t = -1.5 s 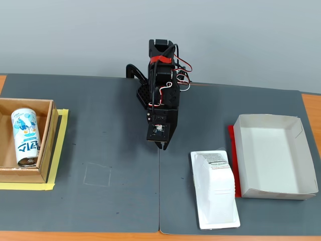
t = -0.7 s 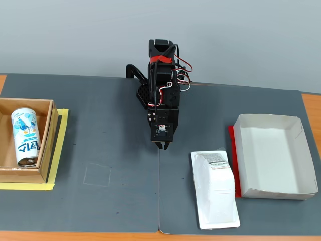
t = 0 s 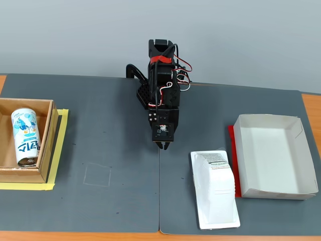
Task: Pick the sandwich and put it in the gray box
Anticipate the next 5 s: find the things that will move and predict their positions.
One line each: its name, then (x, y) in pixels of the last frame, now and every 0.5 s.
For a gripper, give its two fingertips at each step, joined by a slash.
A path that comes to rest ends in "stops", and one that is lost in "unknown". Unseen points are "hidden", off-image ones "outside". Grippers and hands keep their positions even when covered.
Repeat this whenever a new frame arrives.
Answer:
gripper: (164, 149)/(164, 149) (164, 149)/(164, 149) (164, 148)/(163, 148) (169, 143)/(169, 143) (192, 140)/(192, 140) (215, 149)/(215, 149) (225, 162)/(225, 162) (228, 166)/(228, 166) (232, 165)/(217, 170) (235, 162)/(221, 170) (232, 165)/(215, 173)

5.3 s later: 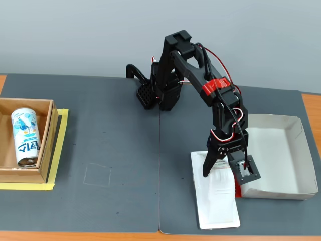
white packaged sandwich: (215, 189) (215, 190) (214, 191) (215, 190) (221, 185) (235, 165) (270, 145) (292, 148) (298, 156) (289, 161) (285, 164)
gripper: (229, 167)/(213, 175) (221, 171)/(204, 179) (221, 172)/(210, 176) (220, 172)/(215, 174) (222, 163)/(217, 165) (231, 140)/(226, 143) (264, 120)/(261, 124) (291, 126)/(289, 130) (298, 135)/(296, 139) (299, 135)/(292, 147) (299, 135)/(292, 147)

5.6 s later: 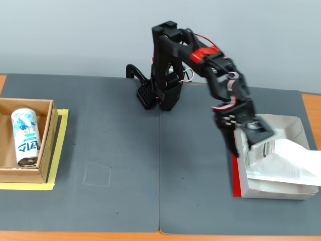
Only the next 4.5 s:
gripper: (247, 151)/(241, 155) (186, 151)/(181, 152) (167, 145)/(162, 145) (165, 143)/(164, 143) (164, 146)/(163, 146) stops

